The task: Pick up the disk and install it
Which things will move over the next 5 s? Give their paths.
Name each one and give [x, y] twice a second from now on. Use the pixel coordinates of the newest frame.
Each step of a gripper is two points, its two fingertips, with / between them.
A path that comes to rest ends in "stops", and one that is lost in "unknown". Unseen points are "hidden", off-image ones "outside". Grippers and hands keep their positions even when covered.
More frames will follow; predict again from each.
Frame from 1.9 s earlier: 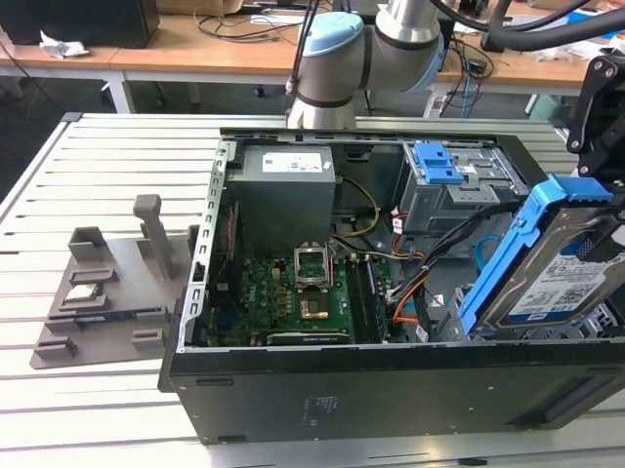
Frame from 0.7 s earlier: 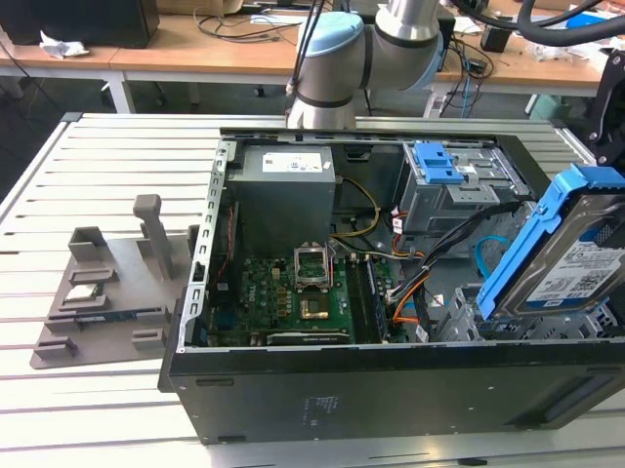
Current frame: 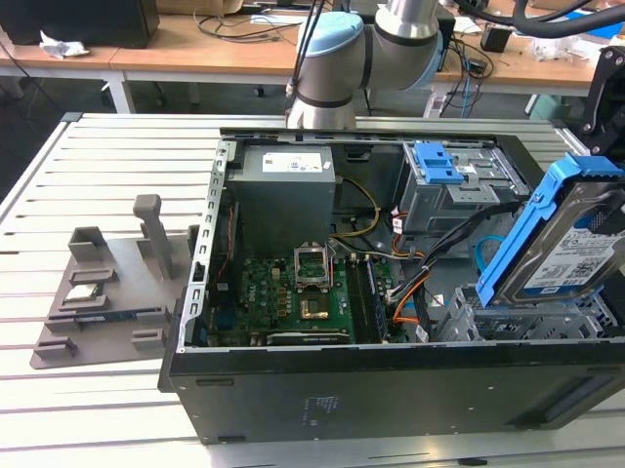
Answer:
hard disk in blue caddy: [574, 235] [574, 235] [573, 235] [570, 236] [563, 236] [557, 238] [553, 245] [549, 249] [546, 253] [543, 258] [539, 264]
black robot gripper: [607, 232]/[602, 214] [607, 232]/[602, 214] [606, 232]/[600, 215] [599, 234]/[593, 217] [590, 234]/[584, 217] [581, 237]/[575, 219] [575, 244]/[569, 226] [572, 248]/[566, 230] [568, 252]/[562, 235] [564, 257]/[559, 239] [560, 264]/[554, 246]

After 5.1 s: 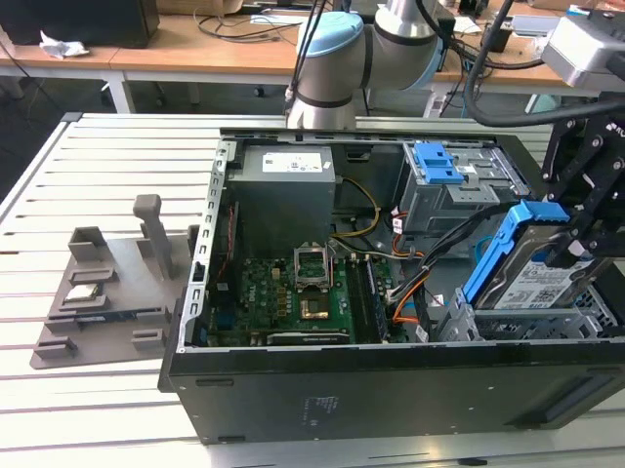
hard disk in blue caddy: [538, 265] [536, 269] [530, 277] [521, 291] [512, 305] [503, 318] stops
black robot gripper: [559, 265]/[553, 248] [554, 269]/[548, 252] [551, 272]/[544, 254] [549, 273]/[539, 254] [548, 273]/[535, 253] [546, 274]/[530, 253] [545, 270]/[532, 254] [543, 265]/[535, 255] [544, 261]/[540, 255] [550, 258]/[546, 253] [545, 250]/[541, 245]

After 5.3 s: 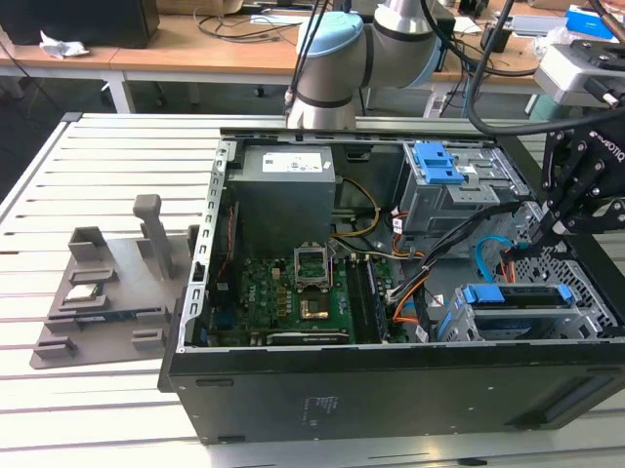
red and orange power cable: [513, 263] [513, 263] [513, 263] [513, 263] [513, 263] [513, 263] [516, 265] [524, 269] [528, 273] stops
black robot gripper: [540, 244]/[536, 239] [541, 246]/[536, 240] [542, 254]/[532, 239] [538, 259]/[527, 243] [535, 258]/[527, 246] [531, 257]/[526, 249] [533, 263]/[529, 257] [541, 280]/[537, 274] [544, 287]/[541, 282] stops

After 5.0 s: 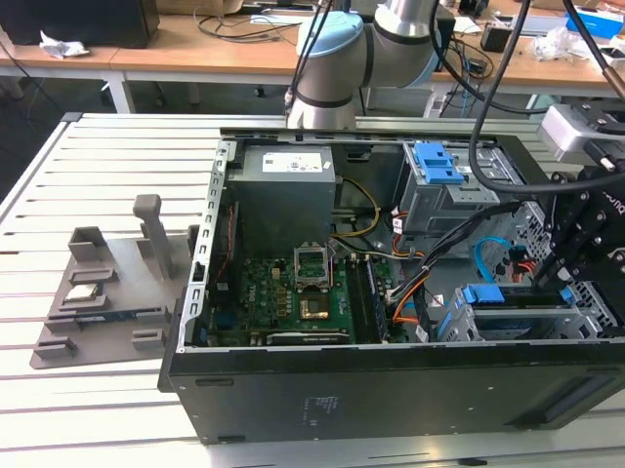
black robot gripper: [544, 290]/[540, 284] [542, 290]/[538, 284] [541, 290]/[537, 284] [540, 292]/[536, 286] [541, 294]/[537, 289] [546, 285]/[537, 274] [552, 270]/[542, 256] [556, 264]/[547, 252] [558, 262]/[549, 250] [558, 262]/[549, 250] [553, 262]/[543, 247]

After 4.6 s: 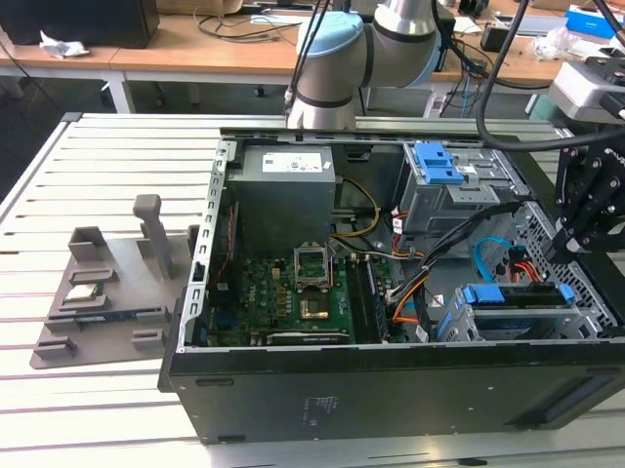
black robot gripper: [558, 262]/[549, 250] [552, 262]/[542, 246] [546, 262]/[535, 243] [535, 263]/[524, 241] [523, 263]/[513, 241] [517, 263]/[510, 247] [513, 264]/[509, 254] [515, 269]/[511, 261] [517, 275]/[513, 269] [519, 282]/[515, 276] [521, 285]/[518, 279]

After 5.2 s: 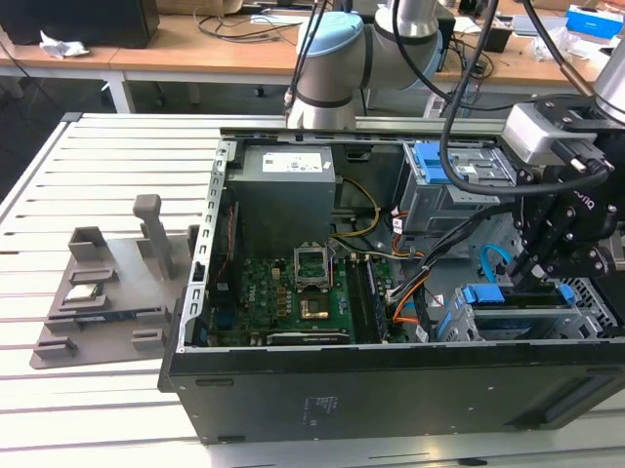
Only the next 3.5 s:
black robot gripper: [522, 287]/[519, 281] [523, 288]/[520, 282] [523, 290]/[520, 284] [522, 291]/[518, 285] [523, 288]/[518, 282] [526, 281]/[521, 273] [529, 273]/[523, 264] [531, 267]/[524, 256]

